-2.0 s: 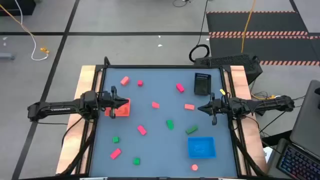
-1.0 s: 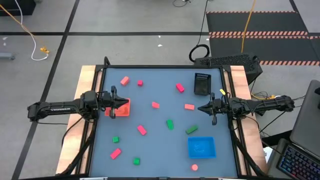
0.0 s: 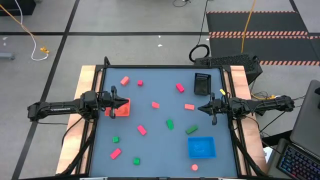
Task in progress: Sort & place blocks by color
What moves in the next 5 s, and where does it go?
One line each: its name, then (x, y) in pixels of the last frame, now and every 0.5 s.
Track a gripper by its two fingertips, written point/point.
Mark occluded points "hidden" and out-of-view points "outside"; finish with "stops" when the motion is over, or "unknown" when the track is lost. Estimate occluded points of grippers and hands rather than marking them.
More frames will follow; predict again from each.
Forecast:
salmon rectangular block: (125, 80) (125, 80) (125, 80) (125, 80) (125, 80) (125, 80) (125, 80) (125, 81) (126, 80) (133, 75) (149, 75)
robot's left gripper: (129, 101)/(129, 102) (129, 101)/(129, 102) (129, 101)/(129, 102) (128, 98)/(128, 99) (126, 95)/(126, 96) (124, 80)/(127, 84) (122, 76)/(129, 80) (120, 77)/(127, 82) (123, 80)/(129, 84) (125, 77)/(128, 79) (152, 75)/(154, 78)
robot's right gripper: (198, 110)/(198, 110) (198, 110)/(198, 110) (198, 109)/(198, 109) (198, 109)/(198, 109) (198, 107)/(198, 107) (198, 107)/(198, 107) (198, 103)/(198, 103) stops

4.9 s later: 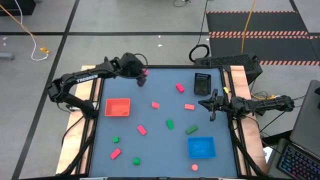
salmon rectangular block: (145, 73) (167, 87) (173, 91) (179, 95) (181, 98) (178, 100) stops
robot's left gripper: (145, 73)/(148, 76) (169, 87)/(170, 90) (174, 92)/(175, 96) (181, 96)/(181, 100) (182, 98)/(182, 103) (182, 99)/(182, 104) (181, 99)/(181, 104) (178, 98)/(179, 102) (180, 99)/(180, 104) (180, 102)/(180, 106) (180, 102)/(180, 106)
robot's right gripper: (198, 103)/(198, 103) (199, 102)/(199, 101) (199, 101)/(199, 100) (197, 99)/(199, 91) (185, 98)/(187, 90) (180, 99)/(181, 91) (180, 99)/(181, 91) (179, 101)/(181, 93) (179, 103)/(180, 95) stops

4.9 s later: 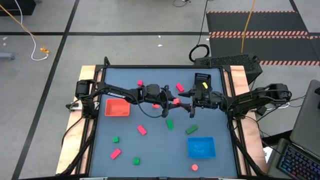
salmon rectangular block: (177, 102) (177, 102) (181, 95) (185, 89) (190, 83) (195, 83) (200, 83) (202, 81) (202, 80) (199, 80) (194, 80)
black basket: (202, 84) (202, 84) (202, 84) (202, 84) (202, 84) (202, 84) (202, 84) (201, 83) (201, 83) (199, 82) (196, 81)
robot's left gripper: (180, 102)/(180, 106) (180, 102)/(180, 106) (180, 102)/(180, 106) (178, 100)/(178, 104) (164, 87)/(166, 94) (164, 87)/(166, 93) (164, 87)/(167, 93) (166, 85)/(169, 91) (163, 82)/(166, 89) stops
robot's right gripper: (177, 102)/(178, 94) (177, 102)/(178, 98) (176, 103)/(177, 98) (176, 101)/(177, 97) (189, 84)/(192, 81) (200, 79)/(204, 78) (198, 80)/(206, 76) (184, 85)/(190, 81) (176, 88)/(183, 83) (177, 90)/(183, 85) (176, 92)/(181, 88)

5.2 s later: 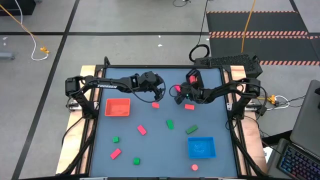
pink rectangular block: (178, 89) (177, 87) (179, 99) (186, 116) (194, 134) (200, 146) (201, 149) stops
robot's left gripper: (163, 83)/(166, 89) (163, 83)/(165, 89) (163, 84)/(166, 90) (167, 96)/(169, 103) (169, 107)/(171, 114) (170, 106)/(172, 113) (170, 102)/(172, 109) (166, 101)/(169, 108) stops
robot's right gripper: (177, 91)/(180, 88) (177, 89)/(179, 87) (178, 99)/(179, 95) (193, 129)/(192, 125) (200, 142)/(198, 138) (199, 143)/(197, 134) (189, 95)/(194, 88) (186, 82)/(191, 77) (192, 80)/(196, 75) (195, 83)/(200, 79) (194, 83)/(199, 80)

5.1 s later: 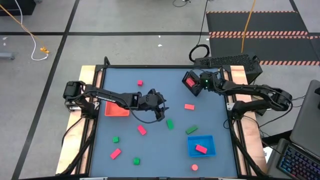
flat salmon block: (190, 107) (190, 107) (190, 107) (190, 107) (190, 107) (190, 107) (190, 107) (192, 100) (195, 89) (196, 84) (194, 86)
robot's left gripper: (166, 101)/(169, 108) (166, 102)/(169, 109) (167, 102)/(169, 108) (167, 102)/(169, 108) (168, 95)/(171, 102) (168, 92)/(171, 98) stops
robot's right gripper: (194, 82)/(199, 79) (198, 84)/(203, 82) (195, 86)/(199, 84) (194, 86)/(197, 83) (190, 104)/(191, 99) (192, 110)/(193, 104) (190, 111)/(191, 104) (187, 106)/(187, 102) (191, 91)/(193, 88) (195, 87)/(198, 85) (191, 87)/(198, 82)

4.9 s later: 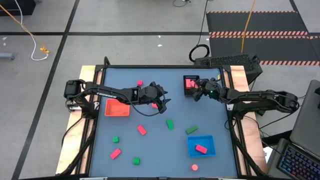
long green block: (191, 129) (191, 129) (191, 129) (191, 129) (191, 129) (191, 129) (189, 124) (185, 109) (181, 96) (179, 96) (177, 98)
robot's left gripper: (168, 93)/(171, 99) (167, 93)/(170, 100) (172, 105)/(173, 113) (173, 106)/(175, 113) (174, 105)/(176, 112) (174, 104)/(176, 112) (174, 104)/(176, 112) (174, 94)/(177, 102) (173, 94)/(177, 99) (175, 93)/(179, 97) (177, 98)/(178, 100)
robot's right gripper: (192, 87)/(197, 82) (187, 96)/(192, 88) (193, 120)/(190, 110) (198, 128)/(194, 118) (197, 131)/(193, 122) (194, 131)/(192, 126) (193, 126)/(192, 123) (183, 111)/(183, 108) (183, 96)/(184, 93) (180, 98)/(181, 95) (178, 102)/(179, 99)

